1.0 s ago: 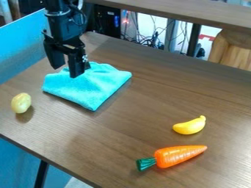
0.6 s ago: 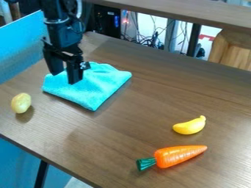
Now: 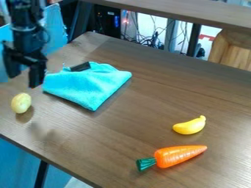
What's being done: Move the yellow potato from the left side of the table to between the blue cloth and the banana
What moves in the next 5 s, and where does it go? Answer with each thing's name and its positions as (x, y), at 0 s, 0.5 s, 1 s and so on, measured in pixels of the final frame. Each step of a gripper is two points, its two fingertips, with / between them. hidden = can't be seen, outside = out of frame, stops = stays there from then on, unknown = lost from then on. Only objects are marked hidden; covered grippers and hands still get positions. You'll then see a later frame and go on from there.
yellow potato: (21, 103) (21, 103) (21, 103) (20, 103) (22, 98) (49, 96) (87, 99) (120, 103) (127, 108) (130, 110) (133, 112)
black robot gripper: (15, 76)/(35, 86) (7, 86)/(27, 95) (9, 91)/(29, 100) (10, 99)/(29, 107) (15, 99)/(32, 106) (42, 97)/(58, 104) (81, 100)/(97, 107) (114, 103)/(129, 111) (120, 109)/(136, 116) (124, 112)/(140, 120) (123, 111)/(141, 120)

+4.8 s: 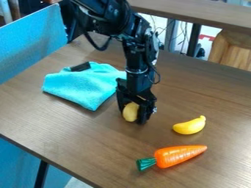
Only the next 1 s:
black robot gripper: (125, 115)/(143, 123) (120, 104)/(139, 115) (115, 94)/(135, 106)

